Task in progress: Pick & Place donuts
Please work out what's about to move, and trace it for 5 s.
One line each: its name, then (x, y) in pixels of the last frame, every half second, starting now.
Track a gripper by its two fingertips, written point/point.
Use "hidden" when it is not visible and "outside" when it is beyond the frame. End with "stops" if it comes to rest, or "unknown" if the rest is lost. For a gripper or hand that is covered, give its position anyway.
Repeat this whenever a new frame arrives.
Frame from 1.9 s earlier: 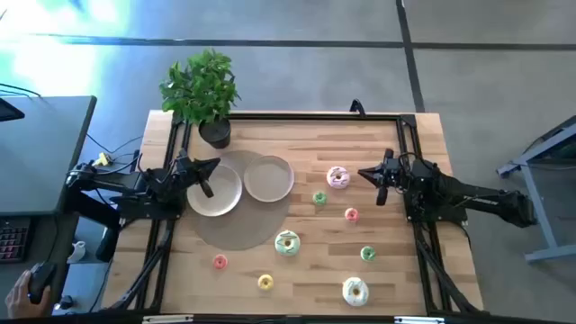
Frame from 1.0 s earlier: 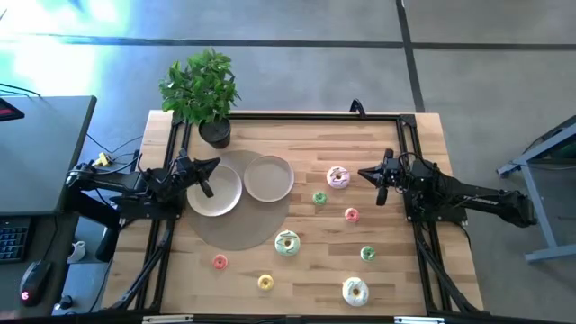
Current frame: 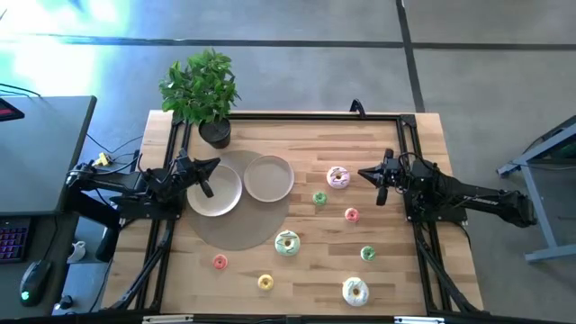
large pink frosted donut: (337, 177) (337, 177) (337, 177) (337, 177) (337, 177) (337, 177) (337, 177) (333, 173) (308, 153) (287, 157) (275, 164)
robot's left gripper: (219, 159)/(219, 159) (219, 159)/(219, 159) (219, 159)/(219, 159) (219, 159)/(219, 159) (216, 155)/(216, 155) (214, 149)/(217, 154) stops
robot's right gripper: (358, 173)/(358, 172) (358, 173)/(358, 172) (358, 171)/(358, 171) (362, 159)/(363, 159) (365, 153)/(365, 153) (341, 161)/(343, 154) (332, 188)/(335, 181) (334, 180)/(335, 178) (308, 158)/(309, 157) (273, 171)/(274, 171) (272, 174)/(273, 173)

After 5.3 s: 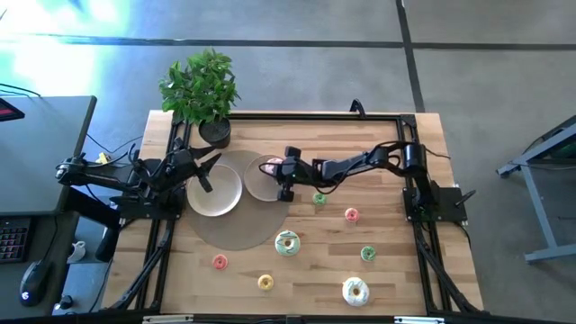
large mint green donut: (287, 243) (287, 243) (287, 243) (287, 243) (287, 243) (288, 240) (284, 226) (266, 183) (259, 173) stops
robot's left gripper: (217, 147)/(221, 154) (217, 148)/(222, 154) (235, 169)/(236, 176) (265, 199)/(266, 206) (284, 228)/(284, 235) (284, 234)/(283, 240) (285, 225)/(285, 225) (257, 173)/(257, 173) (253, 166)/(255, 169) (250, 158)/(254, 166) (250, 158)/(254, 165)
robot's right gripper: (273, 175)/(273, 171) (271, 177)/(272, 171) (307, 185)/(308, 178) (324, 194)/(326, 188) (323, 182)/(326, 175) (324, 185)/(326, 178) (323, 185)/(326, 178) (323, 183)/(325, 176) (323, 182)/(325, 175) (324, 217)/(324, 210) (351, 281)/(352, 274)

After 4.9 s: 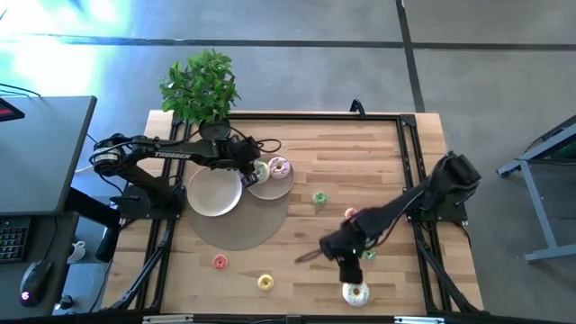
large white sprinkled donut: (356, 292) (344, 280) (333, 269) (321, 257) (269, 184) (274, 184) (275, 179) stops
robot's left gripper: (250, 158)/(254, 165) (251, 158)/(254, 165) (253, 156)/(257, 163) (249, 144)/(254, 151) (235, 133)/(240, 141) (233, 135)/(238, 143) (233, 136)/(238, 143) (239, 147)/(243, 155) (225, 163)/(227, 168) (230, 206)/(230, 209) (227, 242)/(224, 251)
robot's right gripper: (346, 271)/(345, 264) (353, 290)/(353, 282) (349, 286)/(349, 283) (320, 252)/(320, 251) (269, 180)/(269, 180) (274, 181)/(274, 181) (276, 177)/(277, 171) (282, 187)/(283, 178) (308, 202)/(309, 193) (305, 193)/(306, 184) (296, 178)/(298, 169)

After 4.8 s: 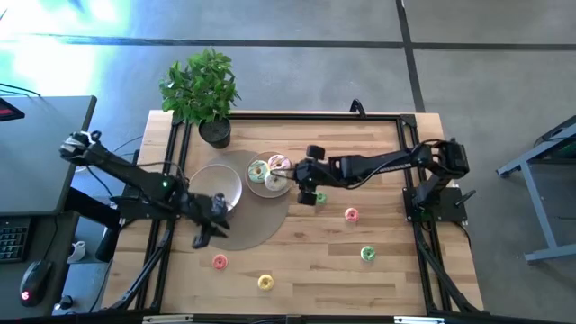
small red donut: (220, 262) (220, 262) (220, 261) hidden hidden hidden hidden (223, 177) stops
robot's left gripper: (230, 230)/(228, 237) (227, 255)/(225, 263) (225, 256)/(224, 261) (225, 226)/(225, 227) (226, 184)/(226, 185) (226, 174)/(226, 175) (228, 168)/(230, 175) (249, 185)/(250, 192) (261, 221)/(259, 230) (268, 264)/(264, 273) (269, 275)/(267, 285)
robot's right gripper: (296, 180)/(298, 171) (297, 179)/(299, 171) (296, 179)/(298, 170) (296, 179)/(298, 170) (293, 178)/(295, 169) (293, 179)/(294, 171) (293, 179)/(294, 171) (297, 184)/(298, 175) (309, 192)/(310, 184) (308, 192)/(309, 184) (304, 193)/(305, 185)

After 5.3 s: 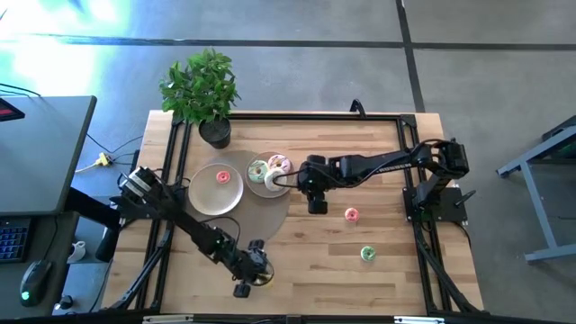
small yellow donut: (265, 281) hidden hidden hidden hidden hidden hidden hidden hidden (229, 185) (229, 185)
small green donut: hidden hidden (320, 198) (320, 198) (320, 198) (320, 198) hidden hidden hidden hidden (247, 213)
robot's left gripper: (268, 277)/(267, 279) (247, 239)/(247, 239) (227, 189)/(228, 191) (226, 183)/(228, 187) (230, 174)/(234, 183) (245, 180)/(249, 189) (228, 184)/(233, 193) (223, 178)/(229, 188) stops
robot's right gripper: (304, 194)/(304, 185) (302, 193)/(302, 185) (288, 189)/(288, 180) (282, 191)/(281, 182) (280, 196)/(279, 187) (305, 200)/(305, 192) (316, 205)/(317, 197) (315, 205)/(317, 197) (316, 203)/(316, 201) (263, 210)/(263, 209) (233, 210)/(233, 209)

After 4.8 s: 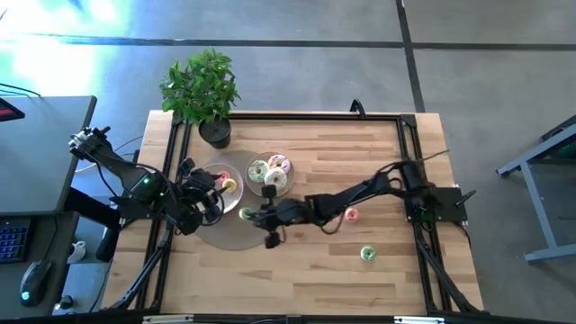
small green donut: (247, 213) hidden hidden hidden hidden (217, 200) (217, 200) (217, 200) hidden hidden hidden
small pink donut: (352, 214) (352, 214) (352, 214) (352, 214) (352, 214) (352, 214) hidden (352, 214) hidden hidden (320, 213)
robot's right gripper: (247, 216)/(247, 216) (224, 200)/(224, 199) (228, 203)/(228, 202) (228, 203)/(228, 196) (243, 207)/(242, 200) (311, 223)/(310, 215) (348, 225)/(349, 218) (354, 223)/(355, 217) (352, 220)/(352, 219) (352, 222)/(354, 214) (349, 215)/(349, 214)

